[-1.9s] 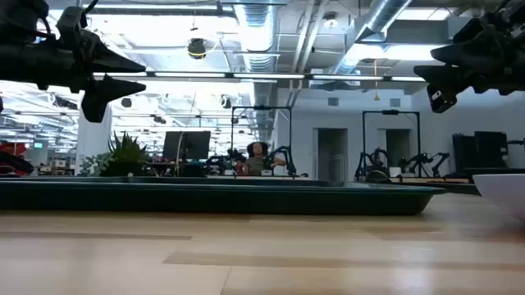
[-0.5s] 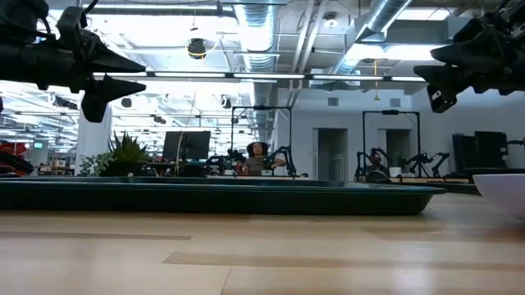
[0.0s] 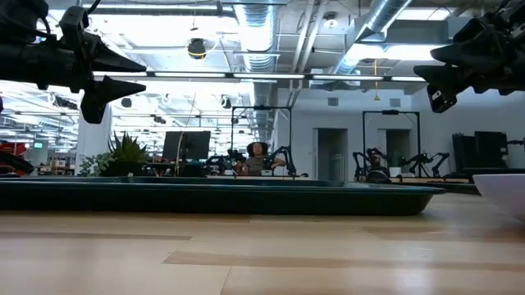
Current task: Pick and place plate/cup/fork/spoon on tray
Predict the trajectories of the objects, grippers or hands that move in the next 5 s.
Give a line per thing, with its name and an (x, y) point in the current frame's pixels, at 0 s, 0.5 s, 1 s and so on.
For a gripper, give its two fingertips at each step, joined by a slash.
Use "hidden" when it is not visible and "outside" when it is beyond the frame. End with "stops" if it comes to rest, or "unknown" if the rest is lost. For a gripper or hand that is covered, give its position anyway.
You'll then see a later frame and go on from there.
blue plastic cup: hidden hidden hidden hidden hidden hidden hidden hidden (158, 37) (257, 118) (280, 144)
robot's left gripper: (145, 86)/(144, 71) (146, 66)/(144, 47) (149, 10)/outside outside outside outside outside outside (180, 30)/(180, 30) (264, 109)/(264, 109) (274, 147)/(274, 147)
robot's right gripper: (431, 58)/(415, 74) (424, 52)/(411, 71) (423, 45)/(413, 69) (421, 59)/(413, 82) (421, 60)/(413, 84) (419, 62)/(412, 85) (417, 64)/(411, 86) stops

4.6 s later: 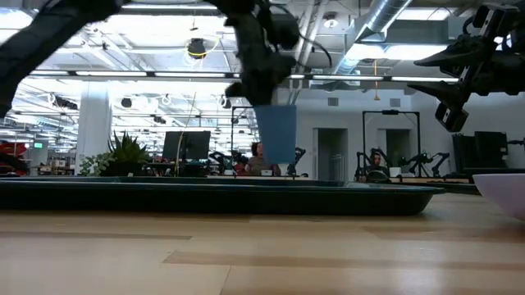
blue plastic cup: (276, 134) (281, 146) (286, 158) stops
robot's left gripper: (266, 122)/(266, 122) (274, 147)/(274, 147) (274, 145)/(282, 143) (276, 91)/(286, 85) (358, 27)/(359, 11) (463, 47)/(462, 27) outside (492, 112)/(511, 93) outside outside outside
robot's right gripper: (416, 65)/(410, 87) (416, 65)/(410, 88) (416, 65)/(410, 87) (416, 66)/(410, 88) (416, 67)/(409, 88) (414, 76)/(408, 97) (412, 87)/(407, 107) (418, 89)/(413, 110) (477, 102)/(477, 113) outside outside

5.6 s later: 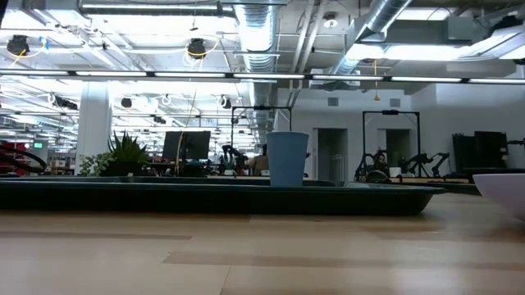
robot's left gripper: outside outside outside outside outside outside outside outside outside outside (177, 50)/(177, 50)

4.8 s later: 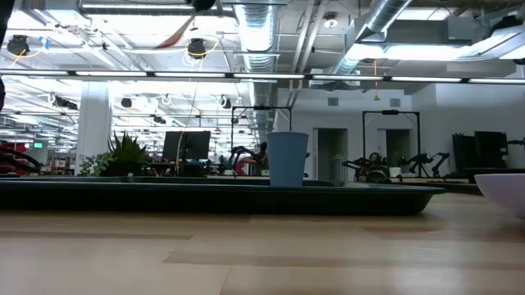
spoon with orange handle: (184, 26) (111, 148) (99, 163) (103, 179) (108, 186) stops
pale pink plate: (507, 193) (507, 193) (507, 193) (507, 193) (507, 193) (507, 193) (507, 193) (507, 192) (498, 192) (490, 193) (488, 193)
robot's left gripper: (204, 2)/(204, 2) (137, 112)/(137, 112) (120, 145)/(120, 145) (124, 172)/(124, 172) (128, 179)/(126, 176) (159, 128)/(160, 122) (198, 34)/(201, 25) (201, 31)/(204, 22) (204, 30)/(207, 21) stops
robot's right gripper: outside outside outside outside outside outside/(483, 44) outside outside outside outside outside

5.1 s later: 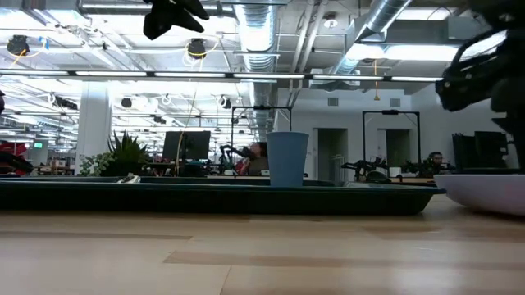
fork with orange handle: hidden hidden hidden (489, 120) (457, 105) (438, 103) (422, 104) (416, 104) (409, 102) (404, 99) (400, 98)
robot's left gripper: (204, 30)/(208, 21) (204, 33)/(208, 24) (206, 31)/(211, 23) (244, 29)/(250, 18) (313, 46)/(319, 32) (324, 59)/(331, 45) (323, 64)/(330, 51) (327, 67)/(334, 54) (321, 76)/(328, 64) (320, 77)/(328, 65) (322, 76)/(323, 73)
robot's right gripper: (521, 195)/outside outside outside (470, 110)/(470, 110) (419, 100)/(419, 100) (407, 101)/(407, 101) (393, 100)/(393, 100) (388, 100)/(388, 101) (382, 98)/(382, 98) (377, 94)/(377, 95) (373, 95)/(373, 95)

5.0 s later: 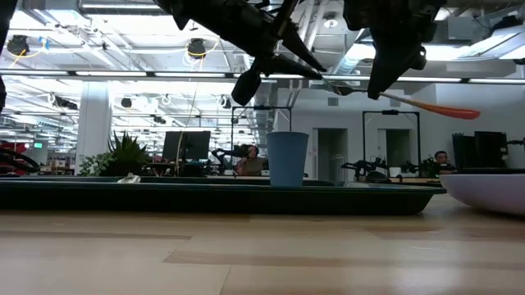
fork with orange handle: (400, 98) (365, 102) (277, 117) (189, 140) (152, 167) (150, 181) (153, 186) (157, 187) stops
robot's left gripper: (322, 76)/(323, 73) (324, 73)/(324, 73) (294, 95)/(294, 95) (209, 116)/(209, 116) (182, 148)/(182, 148) (177, 172)/(177, 172) (175, 179)/(175, 179) (173, 183)/(175, 180) (189, 141)/(192, 135) (206, 64)/(209, 57) (210, 55)/(213, 47)
robot's right gripper: (373, 95)/(373, 95) (368, 82)/(369, 89) outside/(381, 27) outside/(391, 20) outside/(388, 27) outside/(388, 27) outside/(388, 27) outside/(388, 27) (419, 53)/(428, 68) outside outside

